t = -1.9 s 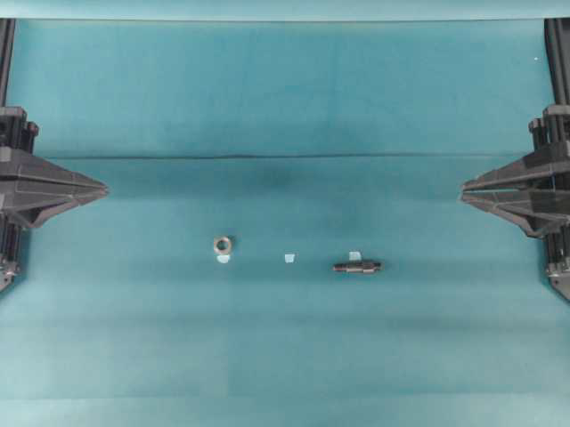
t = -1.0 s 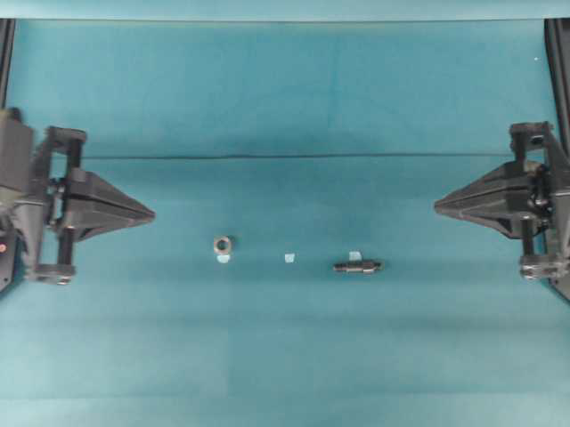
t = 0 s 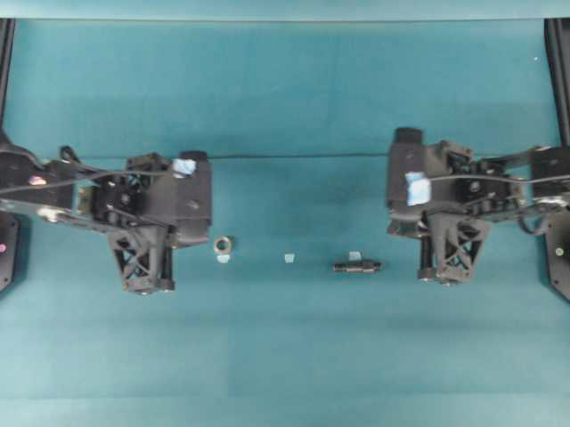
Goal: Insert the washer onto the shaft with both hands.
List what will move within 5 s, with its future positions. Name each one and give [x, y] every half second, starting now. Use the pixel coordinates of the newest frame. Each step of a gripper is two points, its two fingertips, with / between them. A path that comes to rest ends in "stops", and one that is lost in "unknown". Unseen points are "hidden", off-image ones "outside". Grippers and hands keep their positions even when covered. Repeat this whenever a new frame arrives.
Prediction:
robot's left gripper: [204, 240]/[204, 242] [210, 237]/[210, 239] [223, 237]/[223, 239] [224, 215]/[223, 263] [226, 214]/[225, 265] [225, 219]/[225, 268] [228, 222]/[228, 270] stops
robot's right gripper: [393, 230]/[393, 230] [382, 250]/[382, 250] [373, 259]/[373, 259] [372, 265]/[372, 255] [371, 287]/[366, 234] [366, 290]/[362, 238] [365, 291]/[361, 241] [369, 288]/[366, 239] [370, 287]/[367, 240] stops

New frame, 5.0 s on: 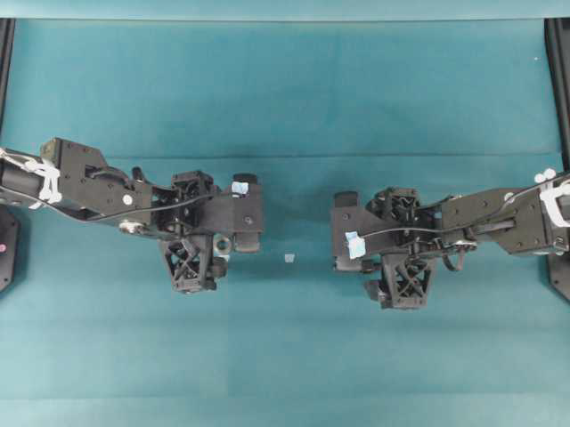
silver washer: [223, 245] [223, 245] [223, 245] [223, 247] [223, 247] [223, 247] [224, 246] [229, 246] [242, 247] [247, 247] [250, 247]
dark metal shaft: [357, 267] [357, 267] [357, 266] [357, 266] [357, 266] [356, 264] [355, 261] [353, 259] [351, 257] [345, 259] [339, 261]
robot's left gripper: [230, 222]/[231, 270] [230, 222]/[232, 269] [230, 237]/[231, 256] [230, 240]/[231, 259] [230, 241]/[231, 260] [230, 240]/[231, 259] [235, 236]/[235, 255] [233, 234]/[234, 255] [248, 237]/[248, 258] stops
robot's right gripper: [374, 287]/[370, 240] [374, 287]/[371, 240] [377, 268]/[377, 261] [376, 268]/[376, 262] [376, 268]/[376, 262] [376, 268]/[376, 262] [373, 264]/[373, 258] [371, 261]/[372, 256] [367, 261]/[367, 256] [363, 265]/[363, 259] [352, 267]/[352, 262]

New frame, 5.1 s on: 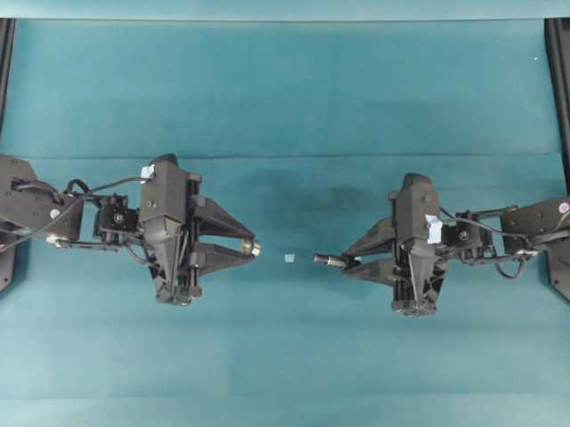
silver washer: [251, 247] [260, 252] [269, 255] [279, 257] [287, 263] [290, 265] [295, 266] [301, 267] [307, 268] [310, 269] [314, 269]
dark metal shaft: [337, 262] [333, 262] [329, 264] [324, 269] [322, 270] [319, 270] [317, 270] [317, 270] [317, 270] stops
robot's left gripper: [252, 235]/[252, 256] [259, 239]/[259, 260] [271, 242]/[272, 263] [278, 244]/[278, 265] [288, 249]/[289, 270] [290, 254]/[290, 275] [299, 255]/[300, 276] [302, 256]/[302, 277] [310, 257]/[310, 277] [311, 257]/[312, 278] [316, 259]/[317, 280]
robot's right gripper: [351, 267]/[351, 262] [347, 267]/[347, 262] [344, 272]/[344, 266] [337, 276]/[337, 271] [337, 276]/[336, 271] [333, 276]/[333, 271] [332, 276]/[332, 271] [332, 276]/[332, 271] [332, 276]/[332, 271] [329, 276]/[329, 271] [326, 276]/[326, 271]

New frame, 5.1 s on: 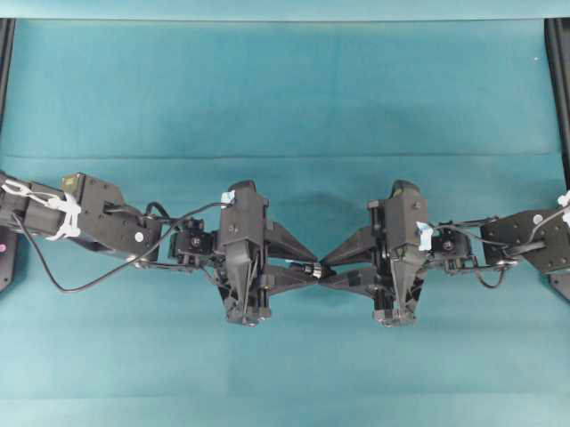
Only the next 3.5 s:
robot's left gripper: [316, 259]/[317, 280] [317, 260]/[318, 280] [315, 260]/[317, 281] [318, 245]/[322, 296] [318, 246]/[322, 297] [286, 240]/[289, 292] [264, 237]/[265, 289] [264, 237]/[265, 290]

